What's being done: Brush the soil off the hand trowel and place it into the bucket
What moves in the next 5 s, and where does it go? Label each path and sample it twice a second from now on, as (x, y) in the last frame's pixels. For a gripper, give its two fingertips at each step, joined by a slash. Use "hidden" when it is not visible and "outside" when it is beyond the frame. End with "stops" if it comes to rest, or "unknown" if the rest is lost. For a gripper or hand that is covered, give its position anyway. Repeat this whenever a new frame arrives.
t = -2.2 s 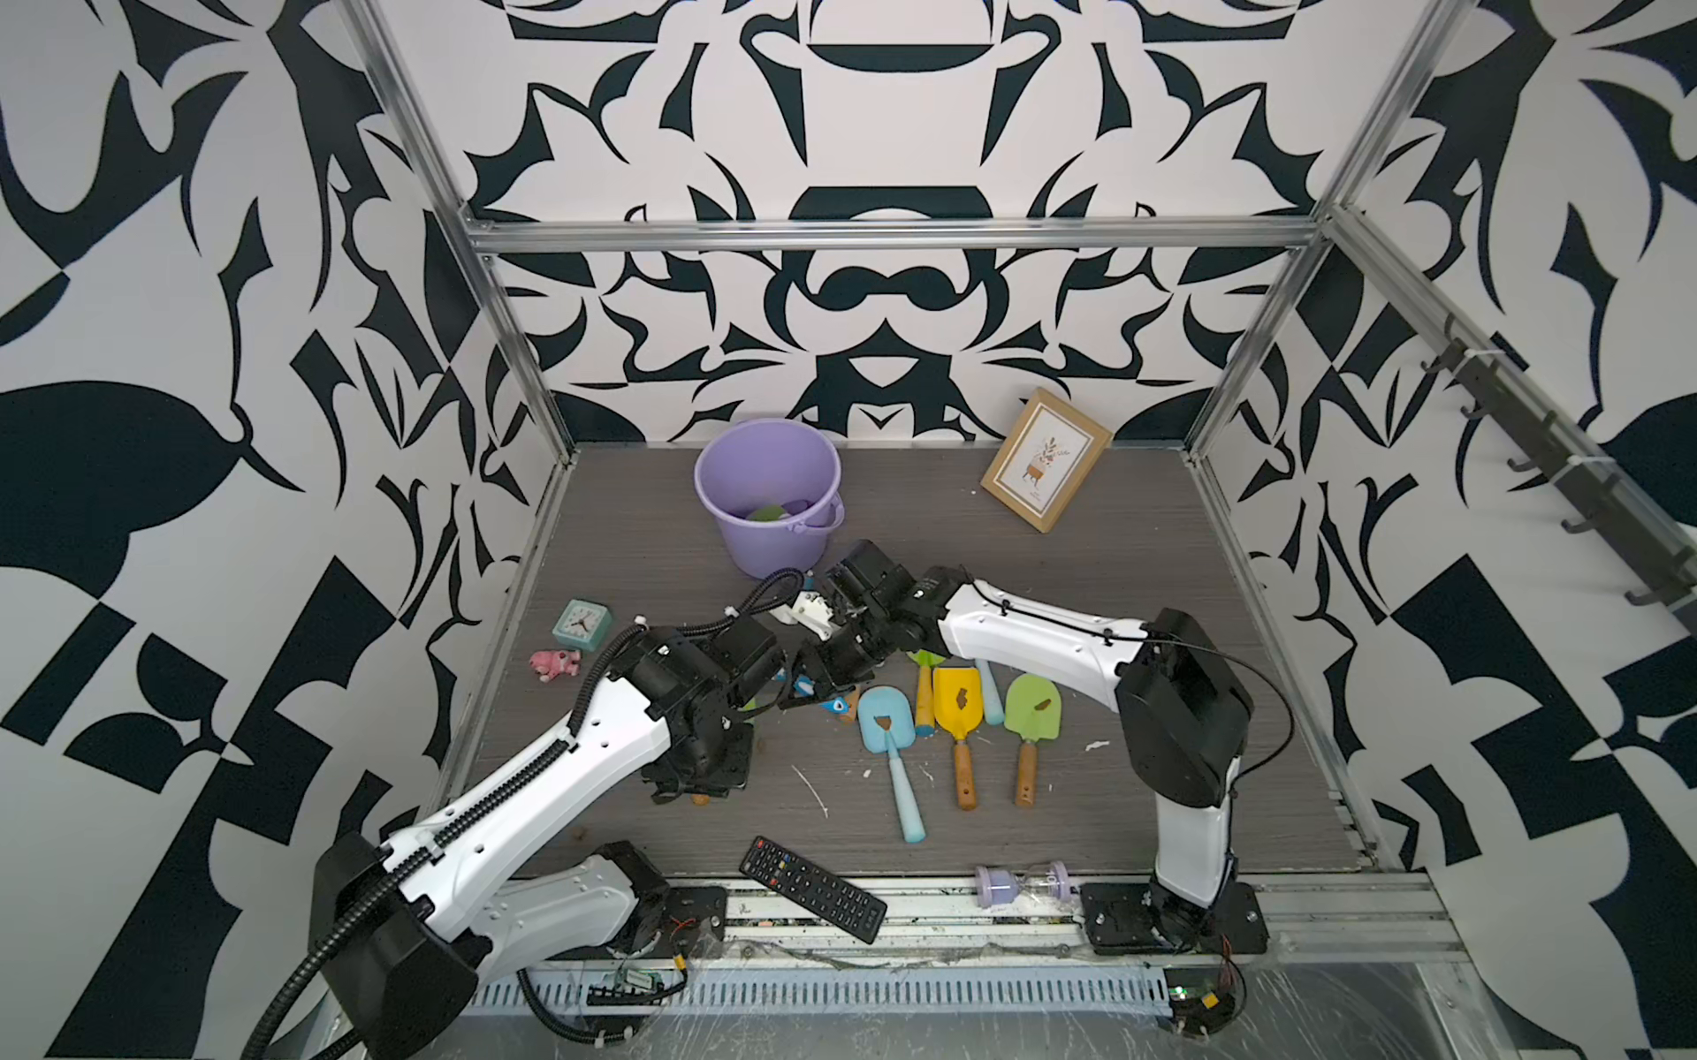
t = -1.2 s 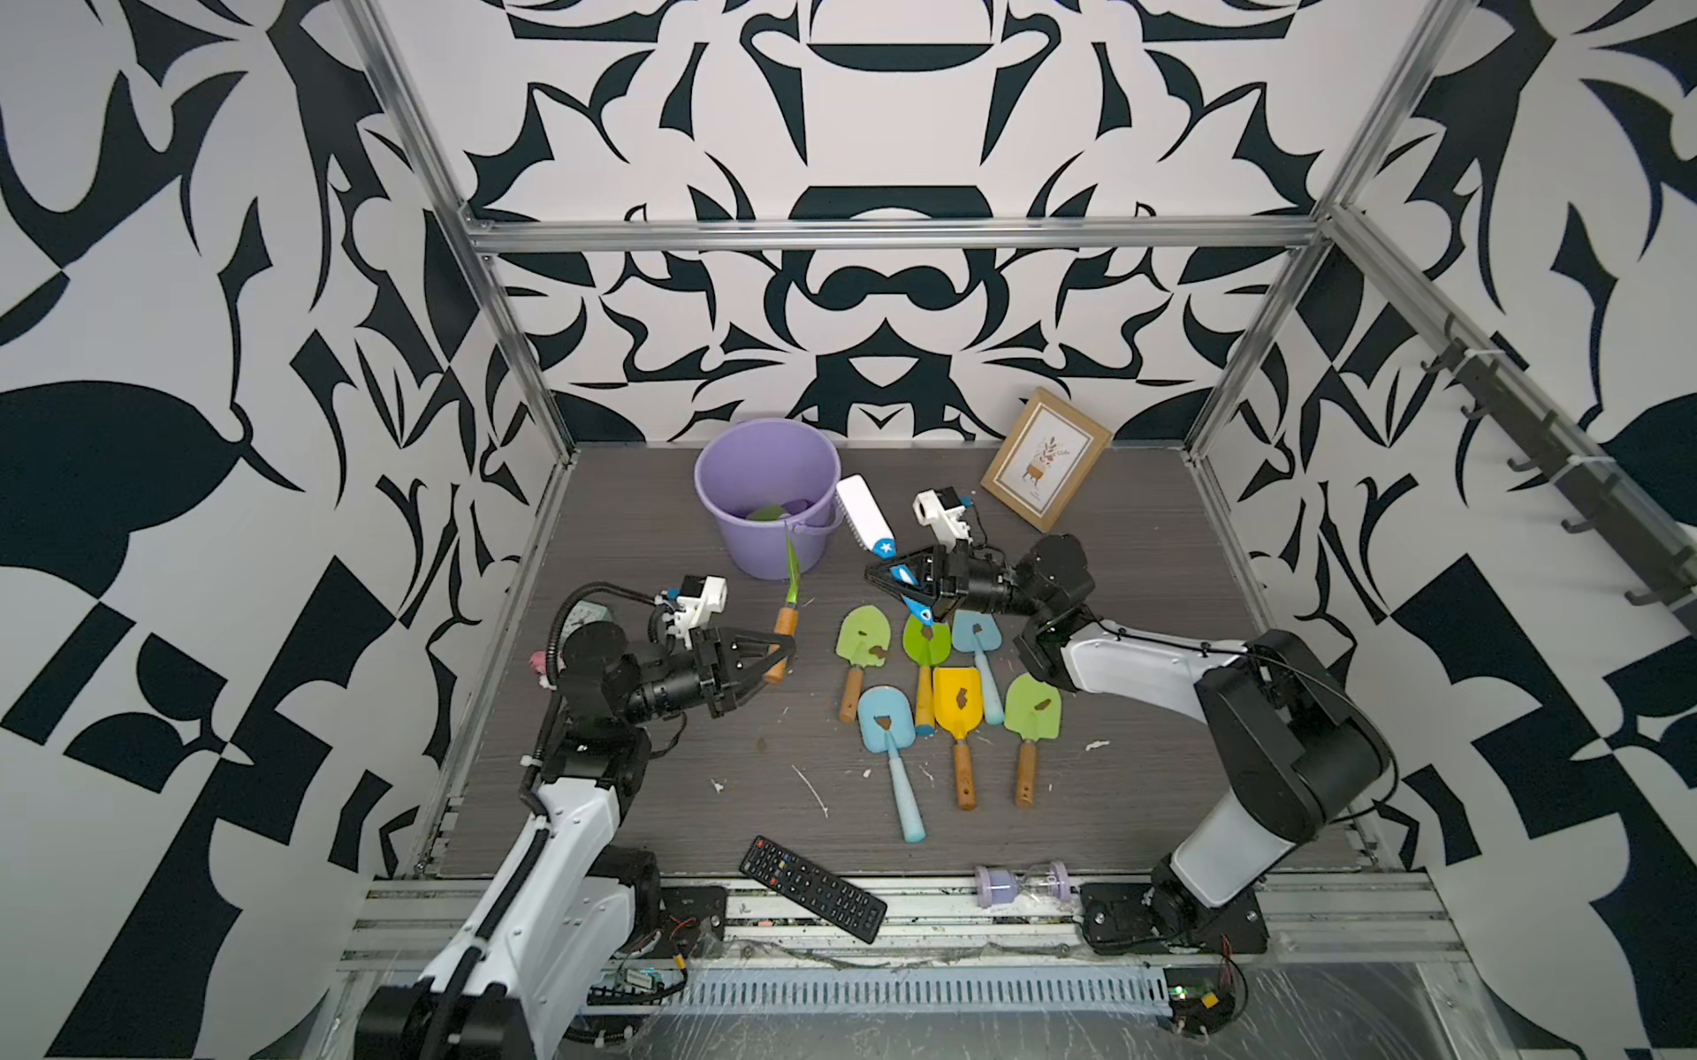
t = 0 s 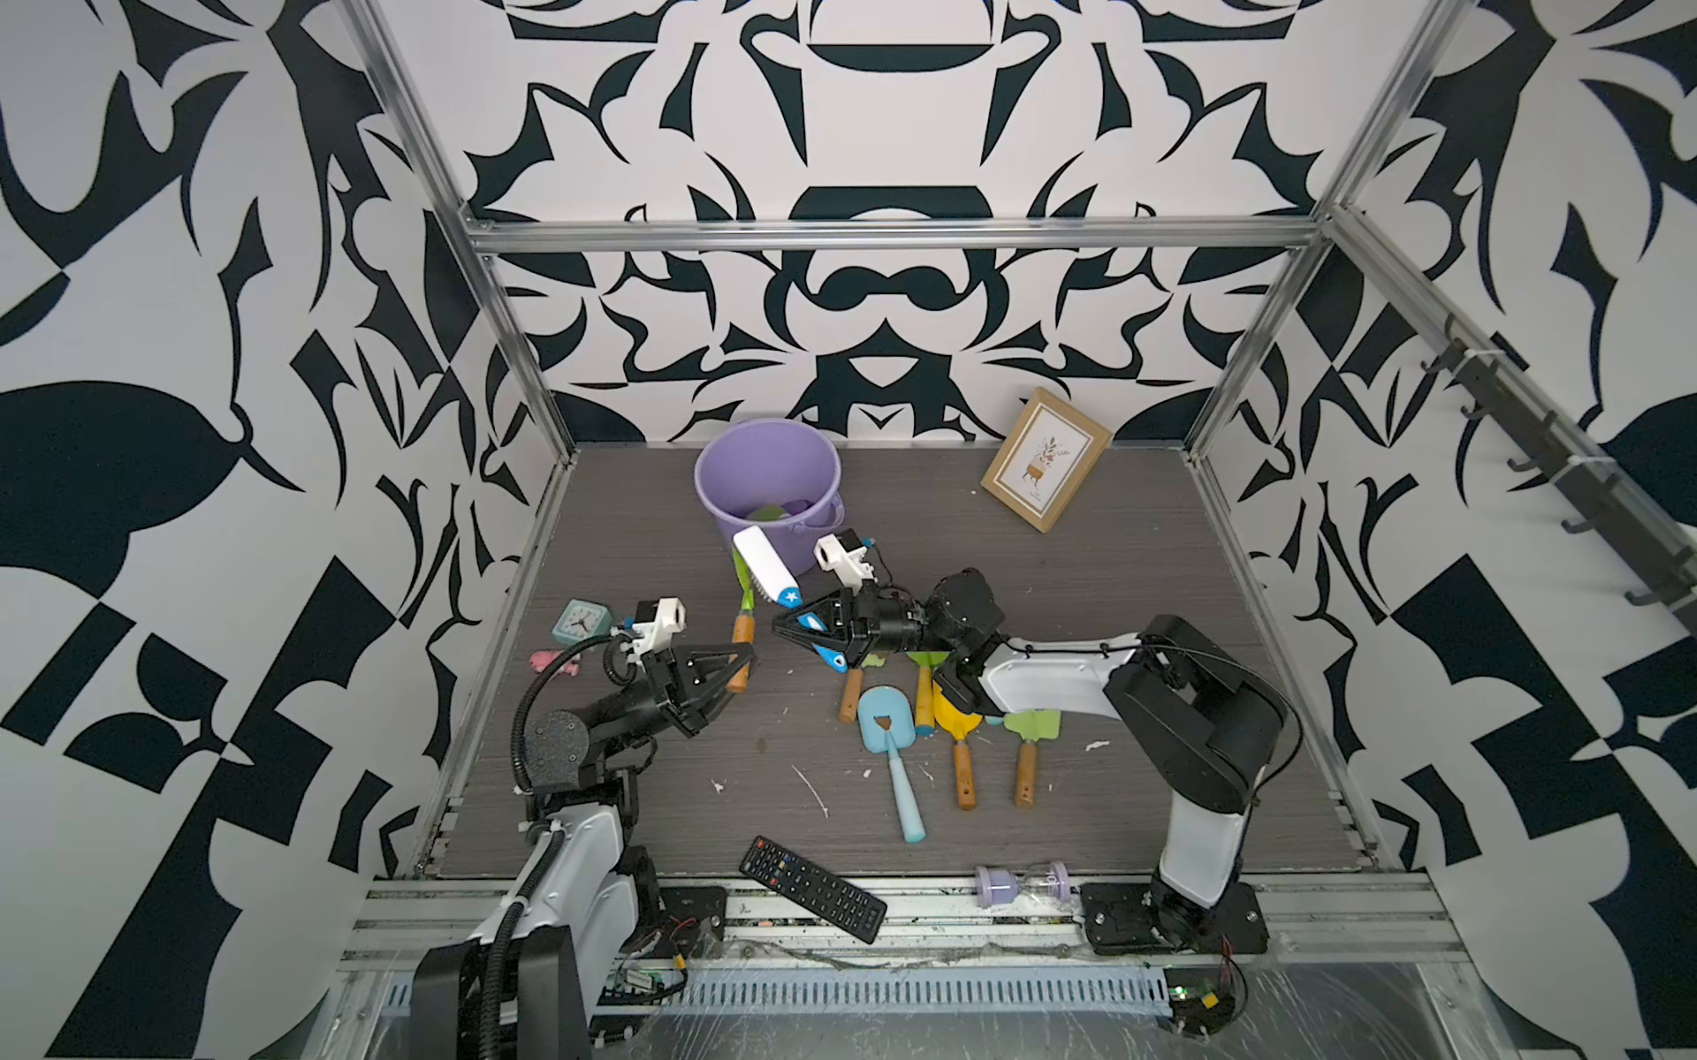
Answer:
bright green trowel with wooden handle: (742, 617) (737, 615) (723, 607) (682, 586) (714, 548) (746, 510) (772, 479) (772, 477) hidden (774, 511) (774, 511)
white and blue brush: (785, 591) (798, 633) (820, 636) (830, 612) (856, 617) (881, 622) (901, 624) (898, 620) (889, 617) (867, 596) (859, 608)
left gripper: (753, 647)/(748, 662) (748, 641)/(742, 657) (736, 641)/(732, 658) (703, 633)/(700, 652) (723, 594)/(727, 607) (742, 554)/(753, 563) (758, 519)/(774, 525) (758, 505)/(773, 512) (788, 496)/(793, 533) (821, 566)/(820, 595) (830, 560)/(827, 588)
right gripper: (790, 615)/(788, 631) (801, 649)/(798, 665) (819, 647)/(816, 662) (833, 623)/(830, 639) (857, 630)/(855, 646) (882, 638)/(879, 654) (901, 643)/(898, 659) (898, 641)/(896, 657) (889, 639)/(886, 655) (869, 619)/(867, 635) (860, 626)/(858, 642)

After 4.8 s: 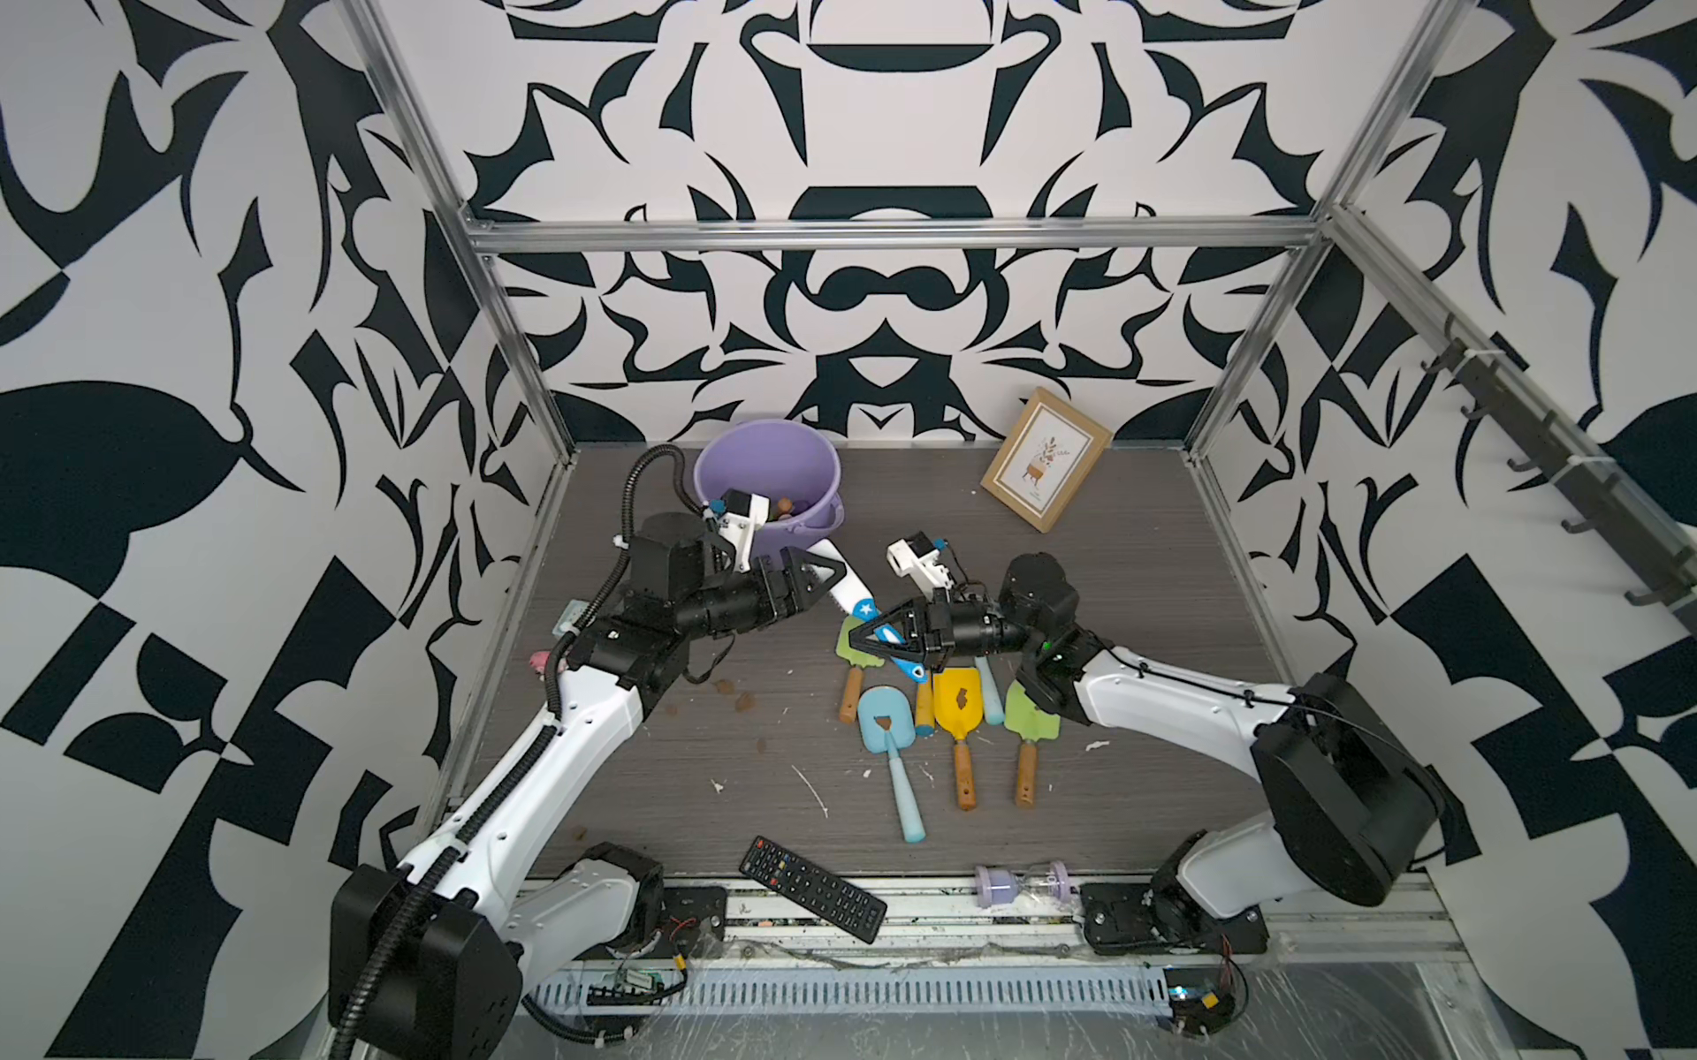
left gripper: (833, 559)/(830, 586) (827, 562)/(822, 591) (822, 559)/(814, 588) (824, 566)/(813, 597) (826, 572)/(812, 606) (832, 579)/(816, 612) (836, 582)/(820, 612) (837, 585)/(822, 612) (840, 586)/(824, 612) (842, 584)/(825, 616) (845, 593)/(830, 627)

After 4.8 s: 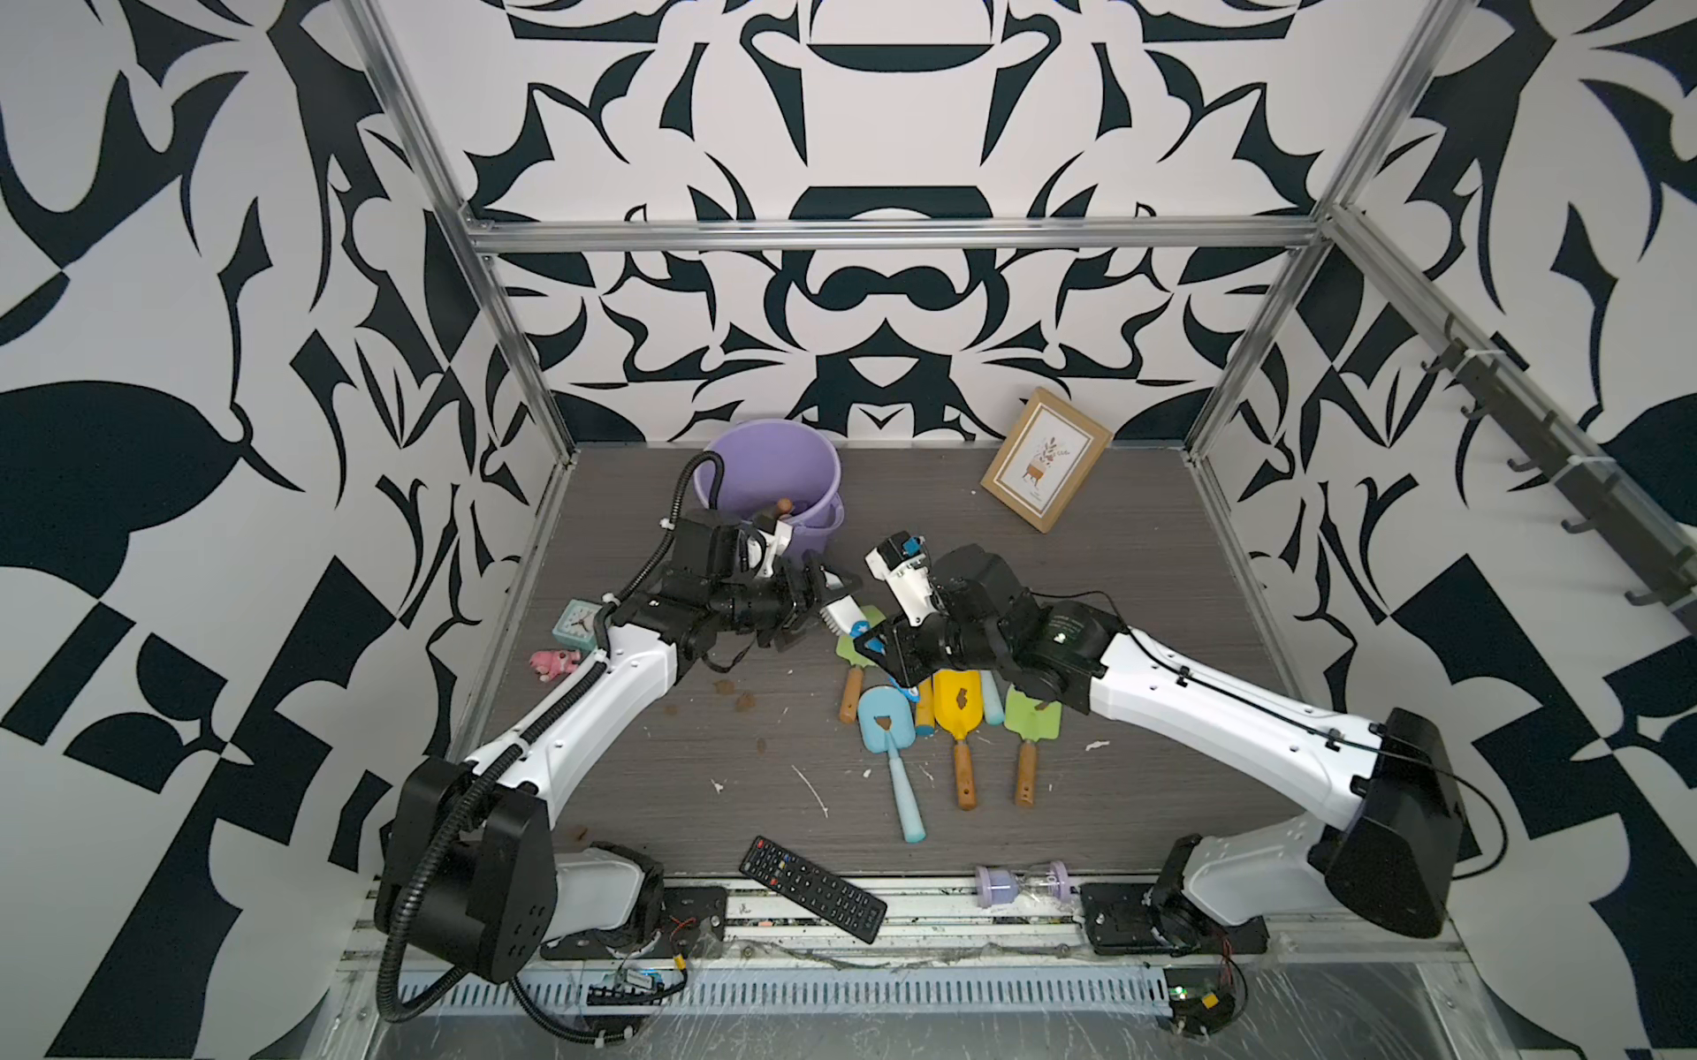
pale green trowel with wooden handle: (859, 657) (860, 657) (861, 657) (862, 657) (859, 657) (852, 659) (834, 660) (807, 673) (784, 683) (773, 688) (769, 693)
white and blue brush: (862, 631) (887, 637) (911, 643) (936, 649) (938, 649) (937, 651) (919, 669) (873, 691) (845, 695) stops
left gripper: (846, 578)/(825, 617) (844, 615)/(839, 642) (842, 652)/(853, 667) (841, 689)/(867, 692) (838, 691)/(858, 696) (829, 695)/(848, 700) (810, 700)/(827, 705) (782, 715)/(798, 720) (757, 725)/(773, 731) (745, 730)/(760, 736) (740, 736)/(756, 741)
right gripper: (872, 636)/(864, 652) (896, 642)/(889, 658) (920, 648)/(914, 664) (944, 655)/(939, 670) (944, 655)/(939, 670) (944, 656)/(939, 672) (925, 675)/(918, 689) (877, 693)/(869, 706) (848, 695)/(840, 708) stops

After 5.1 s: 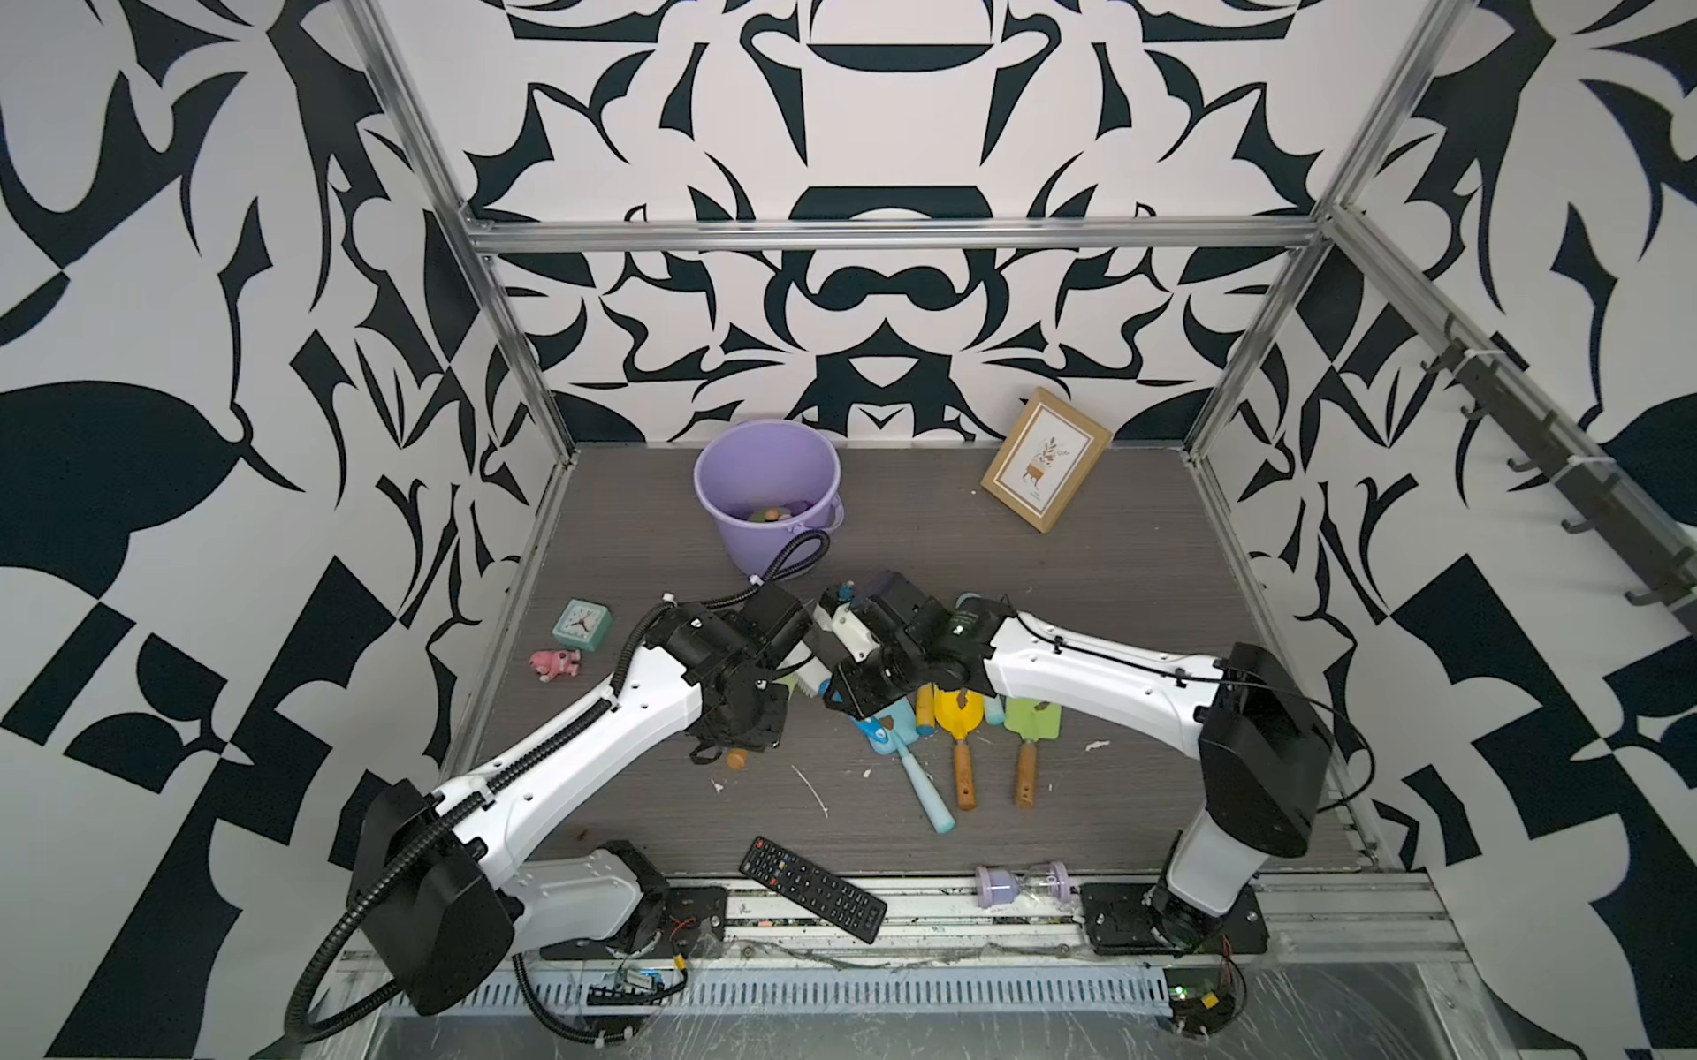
pale green trowel with wooden handle: (769, 694) (772, 701) (773, 685) (778, 645) (784, 629) (781, 632) (780, 632) (780, 620) (761, 562) (743, 477) (760, 475)
white and blue brush: (833, 692) (854, 687) (877, 664) (872, 630) (859, 604) (848, 642) (842, 655) (848, 663) (871, 659) (904, 639) (910, 639)
left gripper: (740, 737)/(756, 742) (746, 745)/(762, 750) (760, 720)/(774, 728) (789, 658)/(783, 677) (792, 642)/(787, 660) (789, 643)/(784, 662) (788, 642)/(782, 661) (788, 632)/(782, 651) (770, 583)/(764, 602) (742, 511)/(746, 524) (744, 507)/(760, 512)
right gripper: (838, 689)/(830, 702) (861, 687)/(853, 701) (887, 669)/(880, 683) (880, 637)/(878, 653) (867, 617)/(867, 632) (852, 652)/(852, 668) (845, 664)/(845, 680) (849, 670)/(849, 686) (872, 667)/(871, 683) (906, 648)/(904, 664) (914, 648)/(911, 664)

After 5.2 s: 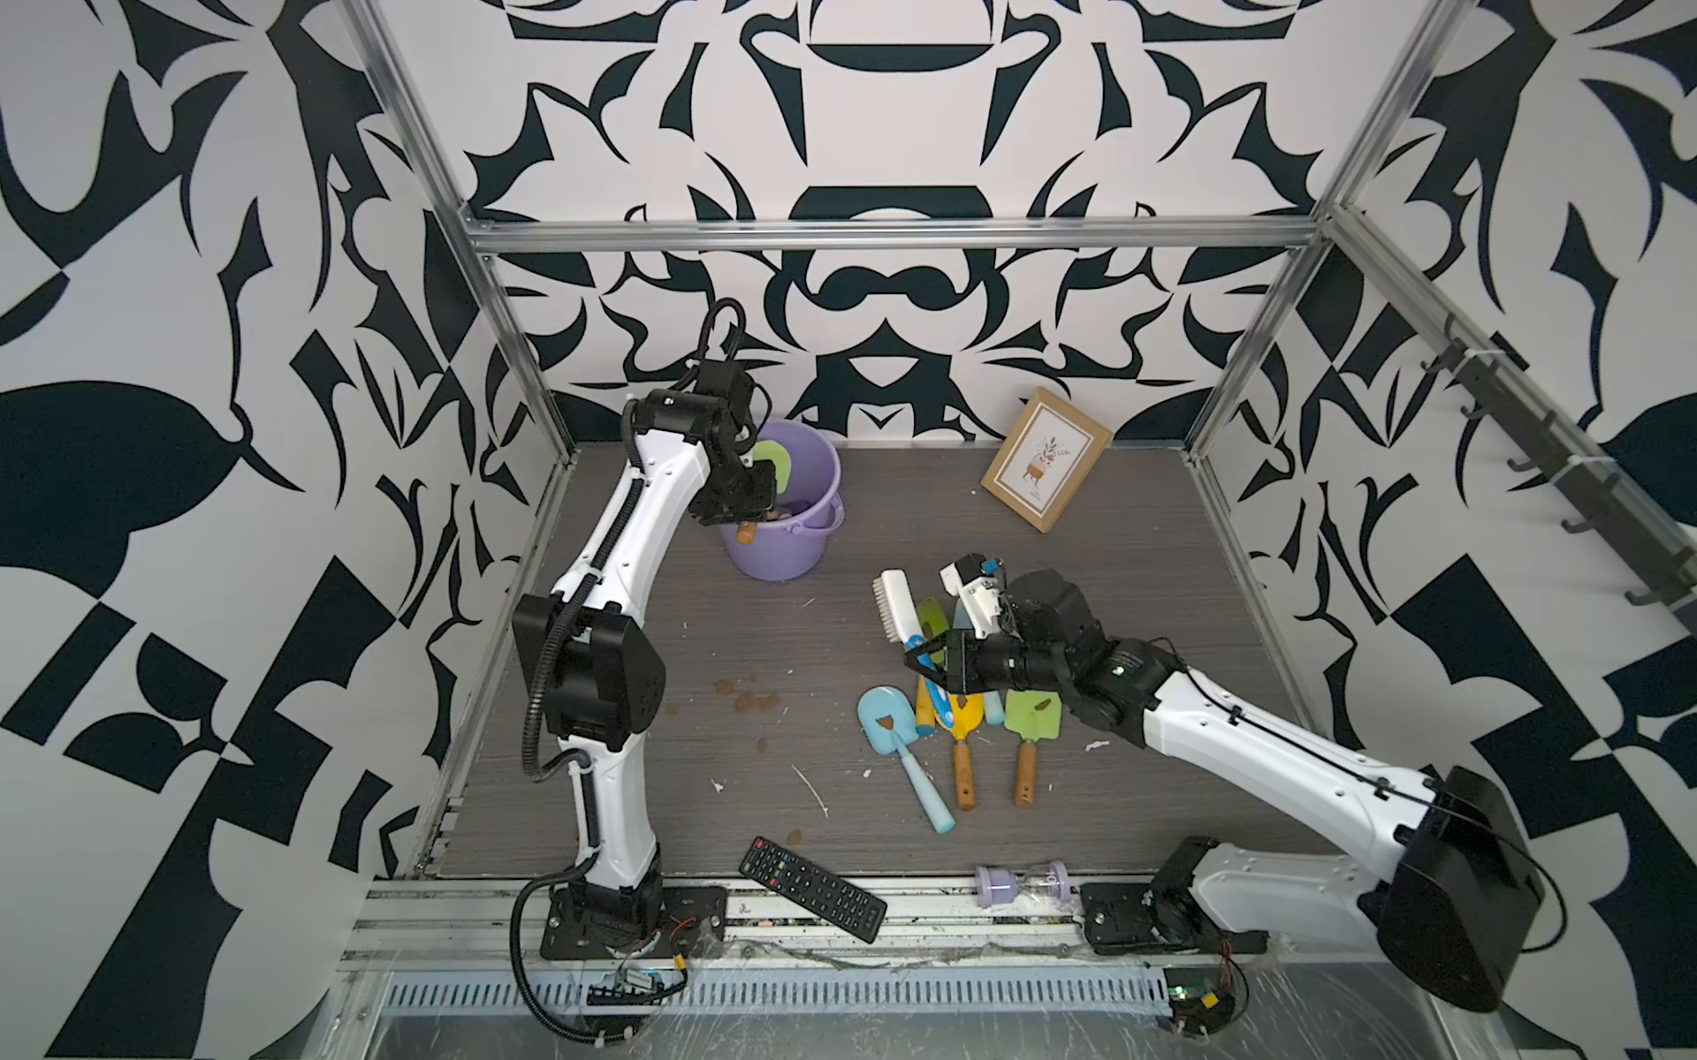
light blue trowel: (904, 750) (904, 750) (904, 750) (904, 750) (904, 750) (900, 751) (880, 755) stops
white and blue brush: (912, 639) (912, 641) (938, 644) (970, 647) (981, 655) (986, 663) (983, 665) (977, 667) stops
left gripper: (745, 511)/(761, 517) (742, 501)/(777, 501) (819, 561)/(819, 602) (874, 717)/(885, 744) (902, 777)/(938, 769) (902, 783)/(924, 777) (866, 787)/(882, 790) (845, 794)/(861, 799) (841, 797)/(856, 802) (846, 799)/(862, 804) (855, 800)/(871, 805)
right gripper: (917, 649)/(915, 665) (917, 649)/(915, 665) (943, 653)/(941, 669) (974, 655)/(972, 671) (984, 663)/(982, 679) (991, 670)/(988, 686) (986, 671)/(983, 686) (980, 673)/(977, 689) stops

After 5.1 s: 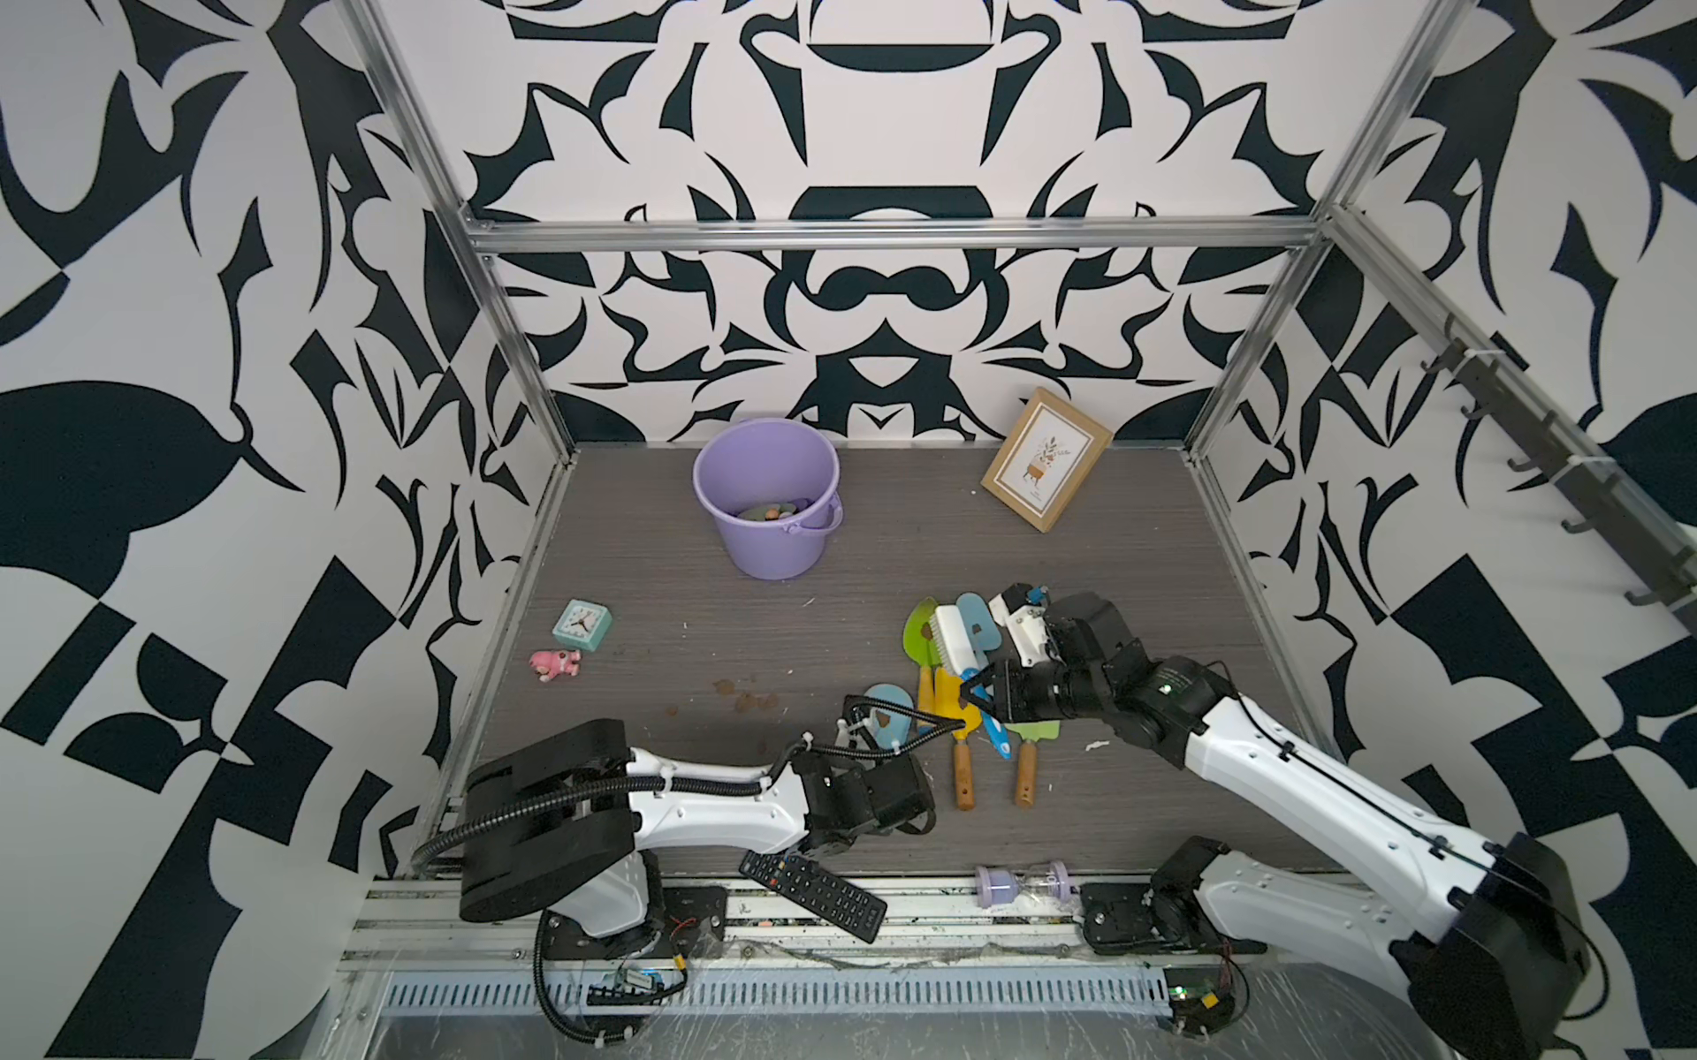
light blue trowel: (878, 745) (835, 745) (794, 739) (761, 731) (760, 727) (757, 722) stops
white and blue brush: (968, 673) (956, 678) (905, 692) (844, 711) (833, 718) (841, 719) (837, 733) (832, 729) (825, 722) (823, 710) (817, 731)
left gripper: (856, 800)/(872, 806) (816, 793)/(832, 797) (767, 777)/(783, 784) (729, 765)/(744, 773) (725, 762)/(741, 770) (723, 759)/(739, 767) stops
right gripper: (973, 678)/(971, 694) (961, 684)/(959, 699) (909, 695)/(904, 711) (845, 710)/(837, 725) (831, 713)/(823, 729) (841, 714)/(833, 730) (839, 729)/(831, 745) (834, 725)/(826, 740) (827, 716)/(819, 732) (826, 704)/(818, 720) (811, 723)/(803, 739)

